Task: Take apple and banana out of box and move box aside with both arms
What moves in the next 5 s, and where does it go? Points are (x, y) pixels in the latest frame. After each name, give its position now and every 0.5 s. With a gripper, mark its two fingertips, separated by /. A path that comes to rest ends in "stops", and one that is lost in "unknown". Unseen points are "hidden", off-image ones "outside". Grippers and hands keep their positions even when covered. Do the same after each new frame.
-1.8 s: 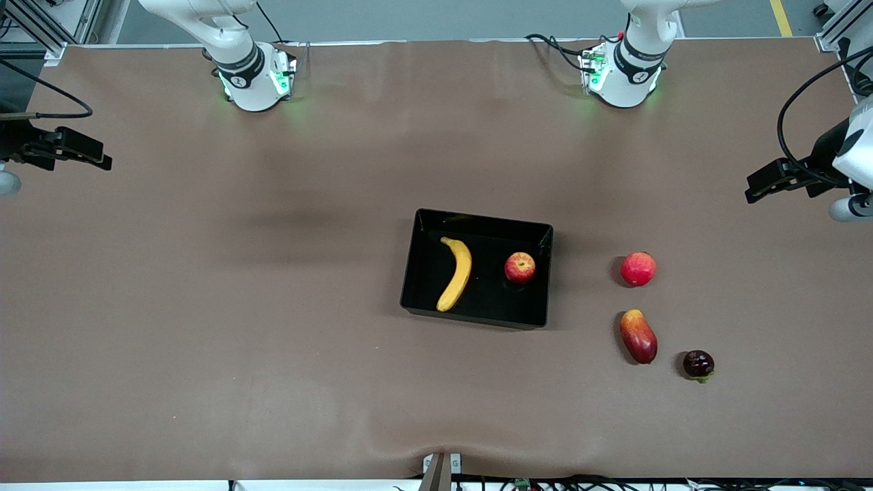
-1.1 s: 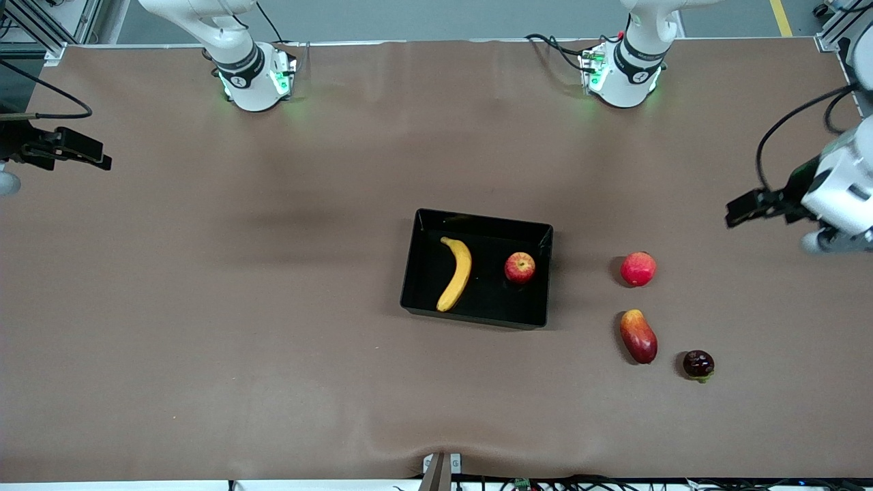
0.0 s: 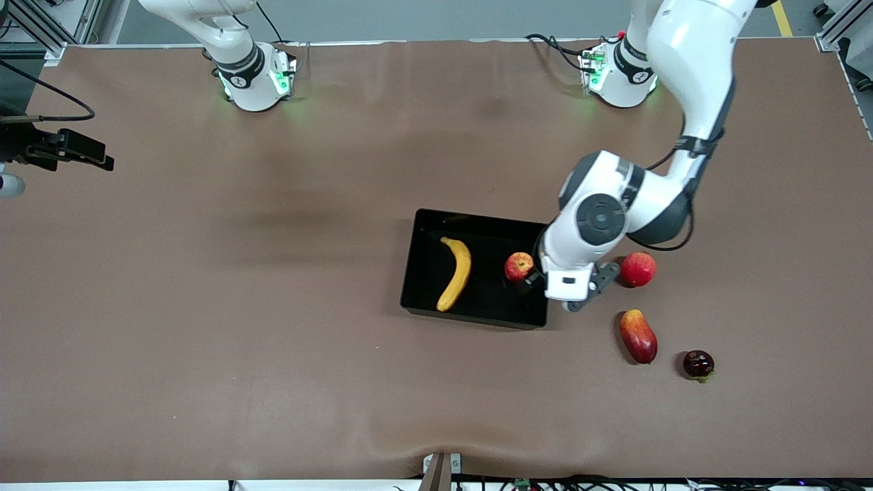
red-yellow apple: (520, 267) (520, 267) (520, 267) (517, 281) (610, 277) (701, 284) (730, 300) (722, 308) stops
robot's left gripper: (524, 284)/(553, 258) (508, 276)/(534, 250) (505, 279)/(529, 254) (506, 289)/(528, 268) (595, 285)/(624, 267) (688, 291)/(716, 276) (718, 303)/(746, 294) (709, 310)/(741, 303) (683, 295)/(723, 289) (578, 273)/(619, 274) (482, 265)/(521, 267)

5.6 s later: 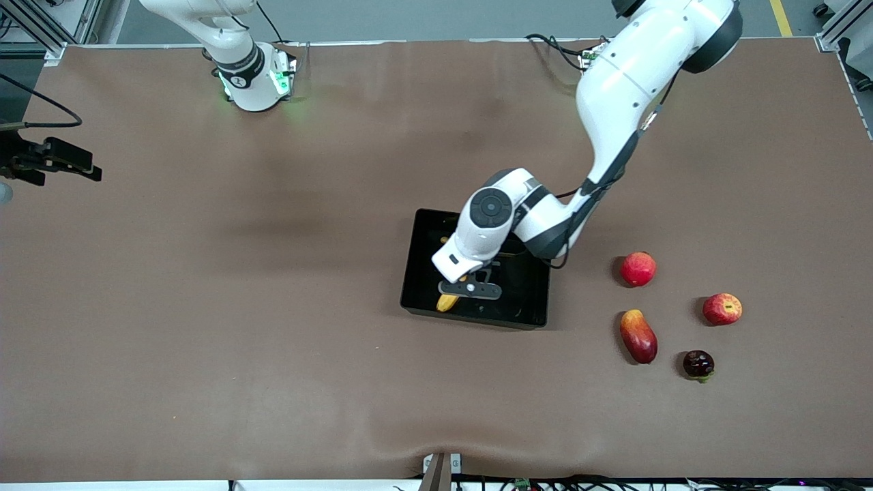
yellow banana: (457, 274) (457, 274) (449, 274) (450, 290) (495, 318) (611, 318) (692, 303) (677, 294) stops
robot's left gripper: (444, 274)/(480, 278) (431, 266)/(465, 270) (439, 269)/(455, 272) (442, 283)/(456, 285) (491, 317)/(509, 317) (617, 314)/(636, 315) (690, 300)/(706, 302) (671, 293)/(686, 296) (684, 299)/(720, 305) (730, 285)/(782, 290) (776, 276)/(841, 279)
robot's right gripper: (46, 180)/(98, 176) (52, 185)/(105, 180) (55, 186)/(107, 181) (57, 186)/(108, 181) (58, 186)/(110, 181) (59, 186)/(110, 181) (85, 189)/(135, 181) (198, 224)/(238, 210) (294, 253)/(330, 236) (369, 278)/(405, 265) (398, 297)/(426, 291)

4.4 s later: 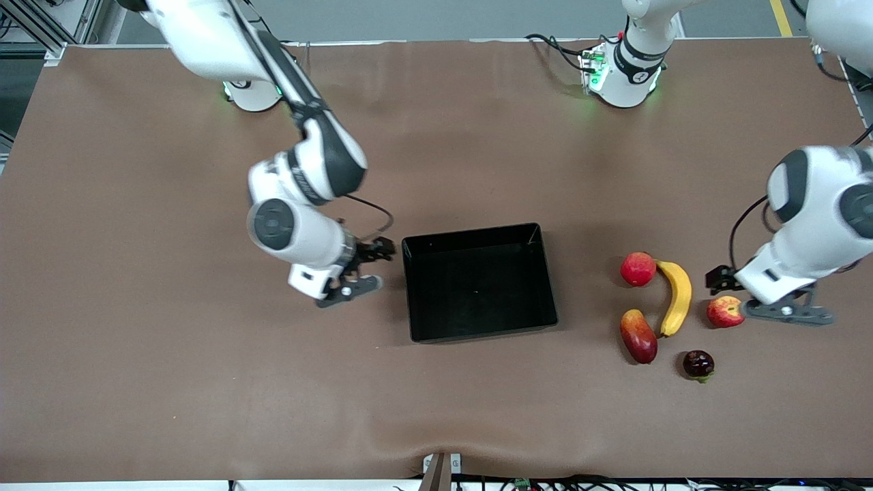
black rectangular box: (480, 282) (480, 282) (484, 282) (467, 286) (322, 293) (274, 301) (226, 309) (179, 316) stops
robot's left gripper: (714, 292)/(762, 297) (770, 276)/(832, 280) (764, 266)/(823, 263) (725, 256)/(779, 246) (726, 236)/(783, 226) (726, 194)/(786, 185) (739, 166)/(800, 159) (737, 166)/(797, 160) (742, 164)/(800, 158) (744, 164)/(802, 157) (753, 162)/(812, 155)
robot's right gripper: (351, 270)/(387, 256) (391, 292)/(425, 283) (414, 295)/(421, 295) (396, 294)/(397, 294) (252, 298)/(254, 298) (125, 291)/(126, 291) (108, 306)/(109, 306) (118, 318)/(123, 318) (85, 310)/(117, 311) (56, 280)/(103, 274) (56, 205)/(109, 203)

